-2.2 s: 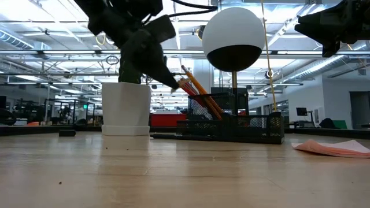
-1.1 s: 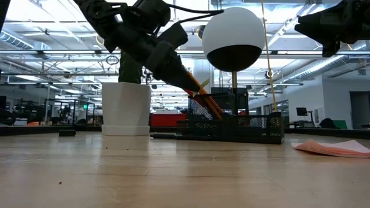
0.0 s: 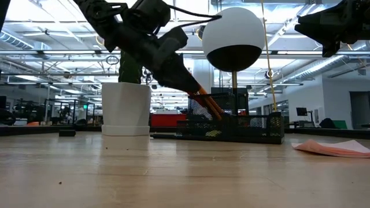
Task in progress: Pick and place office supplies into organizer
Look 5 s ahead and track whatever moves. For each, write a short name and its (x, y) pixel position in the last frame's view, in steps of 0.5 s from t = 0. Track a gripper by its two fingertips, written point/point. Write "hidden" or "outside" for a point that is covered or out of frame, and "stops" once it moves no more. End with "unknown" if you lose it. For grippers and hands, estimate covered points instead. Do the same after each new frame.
robot's left gripper: (198, 91)/(200, 88) (148, 118)/(151, 119) (85, 118)/(88, 123) (74, 110)/(86, 110) (71, 126)/(84, 125) (38, 114)/(50, 118) (63, 115)/(64, 125) (69, 116)/(71, 122) (65, 132)/(67, 137) (70, 135)/(72, 139) (70, 137)/(71, 138)

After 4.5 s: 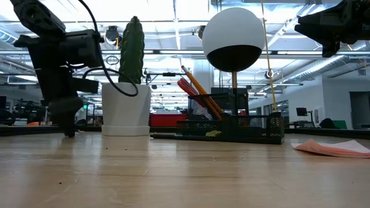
black binder clip: (69, 133) (71, 133) (76, 127) (135, 139) stops
robot's left gripper: (70, 135)/(72, 139) (70, 137)/(71, 138) (76, 133)/(76, 133) (127, 78)/(127, 77) (132, 91)/(135, 76) (122, 105)/(123, 101) (134, 129)/(136, 132) (138, 131)/(140, 136) (135, 139)/(138, 143) (137, 141)/(137, 142) (140, 137)/(140, 137)

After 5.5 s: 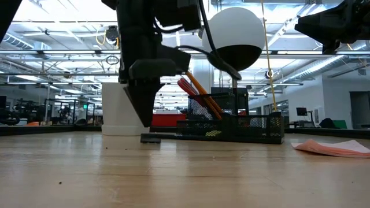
robot's left gripper: (147, 126)/(147, 126) (152, 124)/(153, 124) (174, 118)/(186, 116) (135, 120)/(166, 105) (130, 116)/(167, 106) (114, 121)/(147, 117) (119, 123)/(152, 120) (128, 124)/(157, 121) (130, 124)/(158, 121) (132, 127)/(167, 123) (131, 133)/(168, 131)

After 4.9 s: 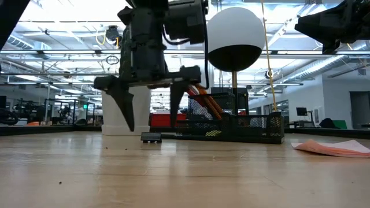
black binder clip: (151, 138) (150, 138) (148, 137) (146, 137) (158, 128) (180, 113) (201, 101) (199, 107) (200, 120) (198, 129) (194, 131)
black pen: (182, 138) (182, 138) (182, 138) (182, 138) (182, 138) (182, 138) (182, 138) (182, 138) (182, 138) (176, 138) (161, 139)
robot's left gripper: (133, 130)/(171, 127) (131, 143)/(167, 142) (135, 144)/(159, 144) (138, 144)/(157, 144) (149, 137)/(169, 136) (169, 121)/(188, 117) (196, 106)/(212, 100) (192, 116)/(207, 111) (197, 120)/(212, 115) (194, 122)/(217, 115) (191, 117)/(208, 118)

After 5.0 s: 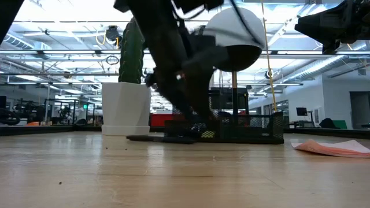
black pen: (161, 139) (139, 142) (124, 144) (120, 144) (123, 144) (120, 144) (123, 144) (126, 144) (129, 143) (132, 143) (123, 127)
robot's left gripper: (191, 117)/(208, 118) (181, 87)/(190, 90) (149, 100)/(142, 101) (125, 112)/(107, 113) (99, 140)/(75, 146) (115, 157)/(98, 163) (123, 142)/(111, 143) (119, 147)/(103, 151) (124, 156)/(112, 160) (119, 157)/(118, 158) (124, 150)/(123, 150)

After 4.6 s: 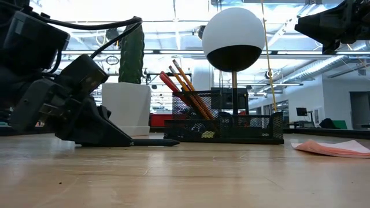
black pen: (132, 143) (120, 122) (129, 82) (158, 31) (169, 35) (179, 53) (190, 70) (195, 89) (197, 101) stops
robot's left gripper: (121, 155)/(119, 155) (124, 148)/(123, 148) (128, 77)/(126, 73) (157, 29)/(157, 26) (164, 35)/(164, 34) (183, 46)/(182, 44) (185, 68)/(184, 67) (192, 66)/(190, 66) (193, 64)/(192, 62) outside outside

